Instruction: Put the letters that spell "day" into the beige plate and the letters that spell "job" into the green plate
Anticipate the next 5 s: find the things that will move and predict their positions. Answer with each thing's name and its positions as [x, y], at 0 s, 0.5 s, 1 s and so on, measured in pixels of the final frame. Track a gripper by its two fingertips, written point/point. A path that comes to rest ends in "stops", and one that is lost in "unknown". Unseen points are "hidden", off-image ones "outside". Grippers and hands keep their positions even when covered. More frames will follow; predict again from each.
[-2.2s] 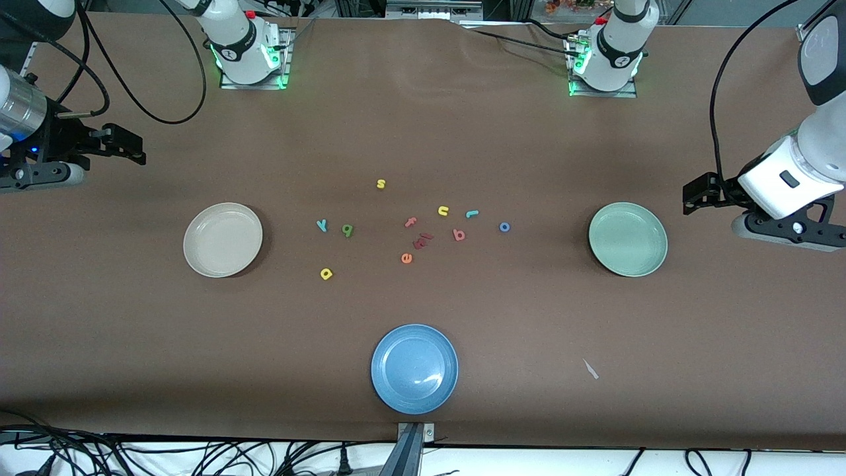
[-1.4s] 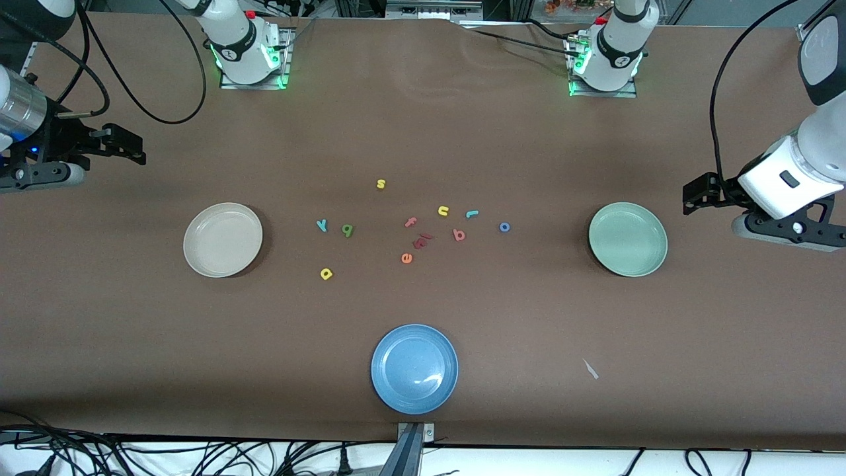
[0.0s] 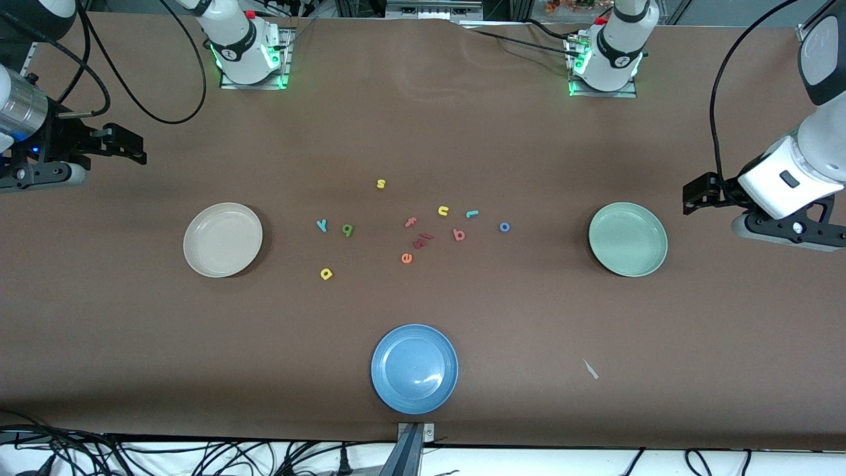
robot's left gripper: [686, 209]/[740, 218] [686, 209]/[740, 218] [684, 209]/[737, 218] [641, 209]/[689, 219] [549, 237]/[588, 234] [500, 243]/[533, 232] [497, 229]/[518, 221] [497, 230]/[514, 224] [495, 229]/[506, 224] [510, 232]/[519, 230] [592, 238]/[602, 236]
robot's right gripper: [93, 165]/[143, 160] [97, 165]/[147, 159] [132, 164]/[182, 155] [181, 179]/[226, 166] [244, 219]/[283, 210] [279, 227]/[315, 218] [297, 225]/[330, 213] [304, 232]/[334, 220] [311, 230]/[330, 223] [316, 229]/[324, 226] [295, 235]/[304, 232]

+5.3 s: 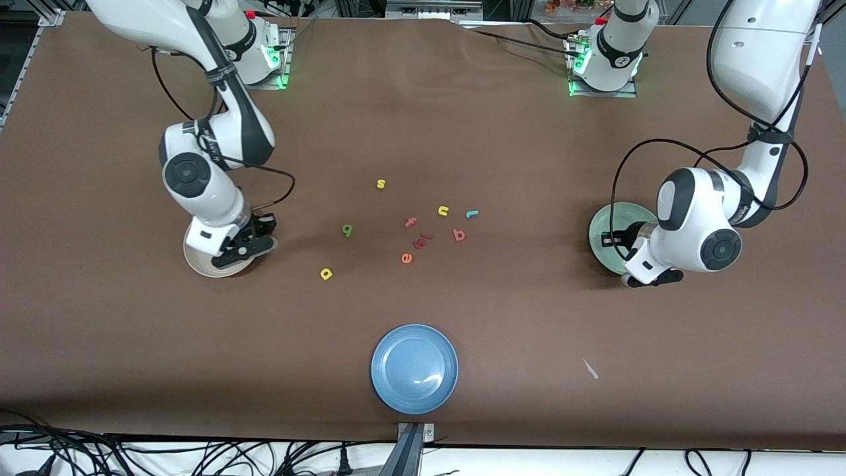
robot's left gripper: [604, 235]/[613, 234] [587, 243]/[617, 238] [514, 234]/[548, 225] [471, 222]/[494, 212] [462, 216]/[481, 207] [462, 216]/[479, 209] [464, 216]/[476, 211] [464, 216]/[476, 212] [501, 228]/[513, 224] [595, 234]/[609, 232] [626, 233]/[641, 232]
robot's right gripper: [251, 244]/[261, 241] [231, 244]/[243, 241] [241, 244]/[276, 240] [288, 233]/[323, 238] [325, 226]/[357, 237] [335, 224]/[365, 236] [339, 225]/[362, 234] [346, 229]/[354, 233] [339, 231]/[348, 234] [281, 233]/[292, 233] [232, 231]/[243, 229]

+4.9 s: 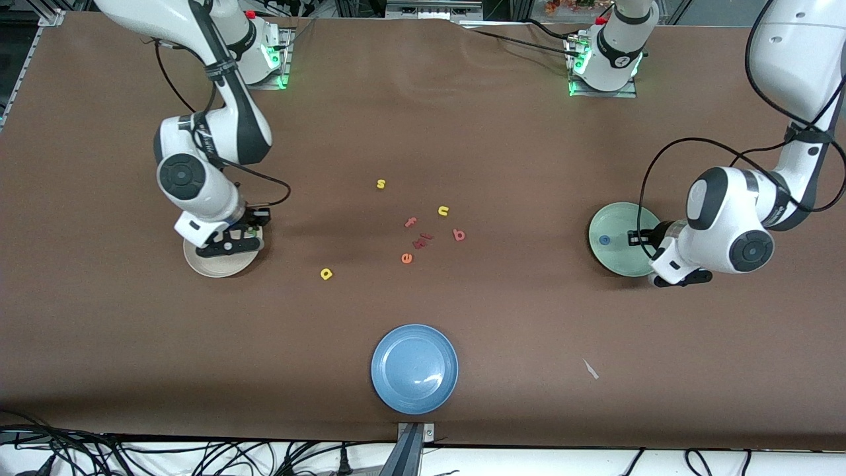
yellow looped letter: [326, 274] [326, 274] [326, 274] [326, 274] [326, 274] [326, 274] [326, 274] [326, 274] [326, 274] [325, 274] [306, 269]
red letter b: [459, 234] [459, 234] [459, 234] [459, 234] hidden hidden hidden hidden hidden hidden [638, 229]
robot's left gripper: [630, 234]/[643, 233] [616, 240]/[646, 236] [531, 243]/[566, 232] [467, 245]/[496, 230] [455, 243]/[479, 231] [451, 238]/[474, 227] [455, 236]/[466, 231] [463, 246]/[471, 242] [545, 253]/[555, 249] [623, 238]/[633, 237] [633, 227]/[643, 227]
robot's right gripper: [245, 228]/[256, 227] [224, 233]/[237, 230] [227, 237]/[263, 229] [269, 254]/[306, 251] [293, 264]/[328, 264] [301, 270]/[335, 270] [307, 272]/[337, 272] [311, 272]/[334, 272] [319, 273]/[334, 273] [323, 274]/[334, 274] [300, 269]/[312, 267]

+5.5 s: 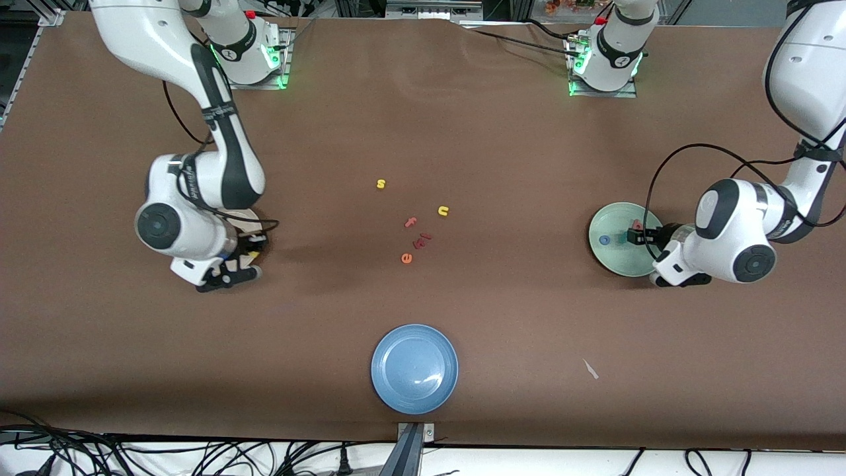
yellow looped letter: [252, 254] [237, 243] [224, 234] stops
robot's left gripper: [630, 231]/[654, 230] [663, 267]/[705, 266] [704, 276]/[754, 276] [720, 271]/[774, 275] [696, 255]/[742, 261] [684, 256]/[736, 261] [677, 247]/[733, 250] [675, 239]/[732, 244] stops
robot's right gripper: [247, 251]/[259, 248] [223, 239]/[240, 234] [214, 228]/[251, 220] [206, 214]/[246, 207] [189, 193]/[233, 185] [122, 155]/[172, 149] [103, 156]/[155, 152] [91, 162]/[145, 160] stops

